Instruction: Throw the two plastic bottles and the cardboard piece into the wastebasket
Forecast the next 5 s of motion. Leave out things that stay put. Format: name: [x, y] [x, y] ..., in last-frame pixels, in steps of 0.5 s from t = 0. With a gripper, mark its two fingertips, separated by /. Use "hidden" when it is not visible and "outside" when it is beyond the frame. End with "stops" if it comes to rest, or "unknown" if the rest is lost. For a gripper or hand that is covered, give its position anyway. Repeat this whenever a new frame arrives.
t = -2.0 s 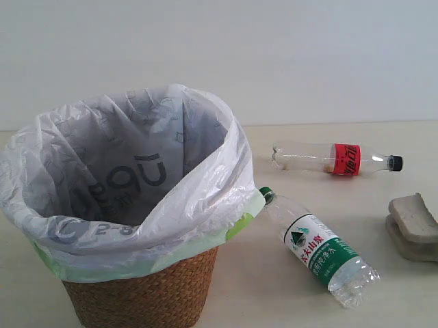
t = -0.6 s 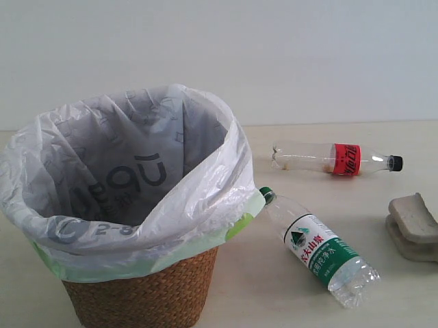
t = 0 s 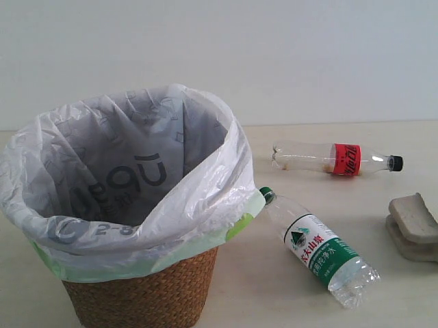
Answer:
green-label water bottle: [318, 246] [318, 246] [318, 246] [318, 246] [317, 246] [317, 240] [321, 216] [354, 88] [355, 12] [312, 7] [318, 11]
robot's right gripper: outside [388, 169]/[388, 169] [346, 181]/[346, 181] [324, 215]/[354, 210] [297, 243]/[330, 229] [311, 276]/[343, 258] [315, 280]/[346, 265] [329, 97]/[370, 90] [305, 9]/[347, 16] outside [346, 30]/[389, 30]

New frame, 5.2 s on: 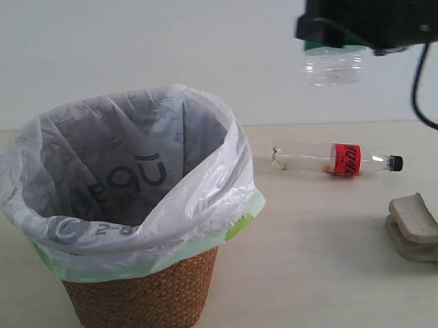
green-label water bottle: [333, 15] [159, 188] [149, 210] [151, 215] stops
molded cardboard piece: [416, 229] [416, 229] [416, 229] [416, 229] [416, 229] [415, 231] [415, 232] [417, 216] [393, 161] [352, 101] [296, 49]
robot's right gripper: [280, 25]/[321, 29] outside outside [411, 195]/outside [397, 214]/outside [394, 219]/[429, 219] [392, 222]/[427, 223] [394, 212]/[427, 213] [404, 144]/outside [246, 59]/[277, 68] [286, 27]/[323, 28]

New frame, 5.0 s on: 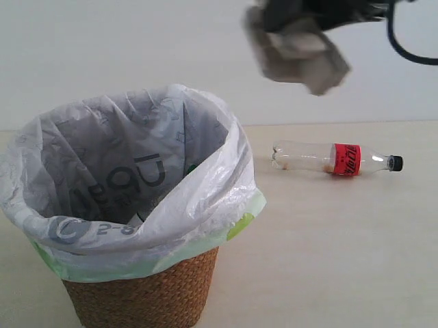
molded cardboard piece: [296, 49] [365, 54] [190, 134] [104, 189] stops
red-label cola bottle: [333, 159] [333, 159] [333, 159] [333, 159] [333, 159] [333, 159] [333, 159] [335, 160] [340, 165] [346, 171] [346, 174]
robot's right gripper: [286, 27]/[323, 28] outside outside [372, 63]/[430, 62] [365, 145]/[413, 138] [323, 134]/[354, 116] [302, 152]/[321, 125] [324, 157]/[344, 130] [343, 180]/[357, 151] [357, 191]/[370, 168] [353, 204]/[369, 183]

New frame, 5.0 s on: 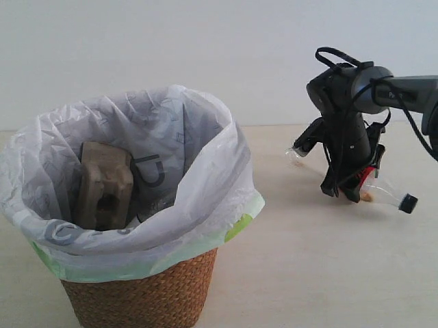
red-label cola bottle: [346, 174] [317, 93] [358, 6] [349, 5] [266, 7] [271, 13] [395, 11] [303, 24] [312, 34] [415, 64] [311, 44]
robot's right gripper: [353, 204]/[369, 183] [292, 104]/[321, 94] outside [357, 56]/[398, 58] outside outside [396, 9]/[437, 15] [232, 36]/[273, 43] [272, 47]/[313, 46] [398, 77]/outside [394, 111]/outside

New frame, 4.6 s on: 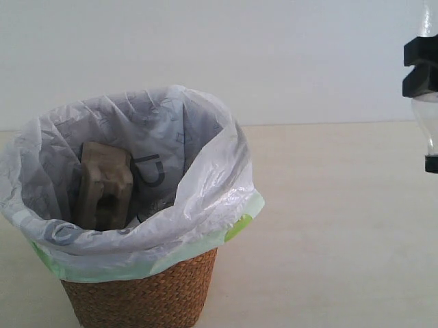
red-label cola bottle: [435, 72] [281, 38] [142, 55] [94, 199] [92, 215] stops
robot's right gripper: [409, 89]/outside [352, 101]/[392, 110] outside [270, 60]/[317, 69] [360, 201]/[361, 202] [335, 224]/[335, 224] [381, 299]/[381, 299] [391, 284]/[391, 284] outside outside outside

